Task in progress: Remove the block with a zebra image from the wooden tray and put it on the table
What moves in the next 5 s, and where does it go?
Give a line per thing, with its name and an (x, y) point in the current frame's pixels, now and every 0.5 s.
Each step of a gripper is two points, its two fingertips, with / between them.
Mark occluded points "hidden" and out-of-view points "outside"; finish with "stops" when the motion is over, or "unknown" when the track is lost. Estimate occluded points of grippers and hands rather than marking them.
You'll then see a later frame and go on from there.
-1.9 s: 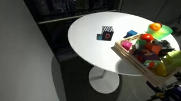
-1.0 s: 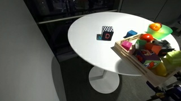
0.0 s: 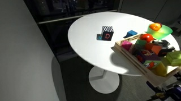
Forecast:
gripper: outside outside outside/(177, 39) (180, 32)/(174, 40) (177, 33)/(172, 41) (169, 36)/(164, 44) (164, 41)/(160, 48) (162, 43)/(159, 47) (165, 42)/(165, 42) (171, 36)/(170, 37) (173, 34)/(171, 39)

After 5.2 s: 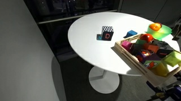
black and white zebra block: (162, 49) (162, 49) (162, 49) (162, 49) (161, 48) (159, 46) (160, 41) (161, 33) (154, 29) (146, 24) (140, 21)
gripper: (174, 32)/(174, 40) (174, 33)/outside (172, 38)/outside (166, 41)/(174, 51) (159, 40)/(164, 50) (160, 43)/(162, 47) (164, 39)/(165, 41) (166, 31)/(165, 32) (158, 25)/(157, 26) (148, 22)/(147, 23) (143, 19)/(141, 19)

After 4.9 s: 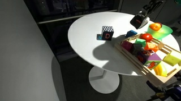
black and white zebra block: (140, 21) (139, 24) (138, 27) (138, 29) (137, 29) (137, 29) (134, 28) (130, 27) (126, 25) (123, 29) (123, 29)
gripper: (144, 19)/(142, 20) (144, 18)/(139, 20) (150, 18)/(138, 23) (153, 22)/(141, 27) (156, 23)/(145, 29) (157, 25)/(147, 31) (154, 26)/(143, 31) (150, 24)/(138, 28) (148, 19)/(136, 22) (153, 20)/(140, 24) (161, 18)/(150, 22)

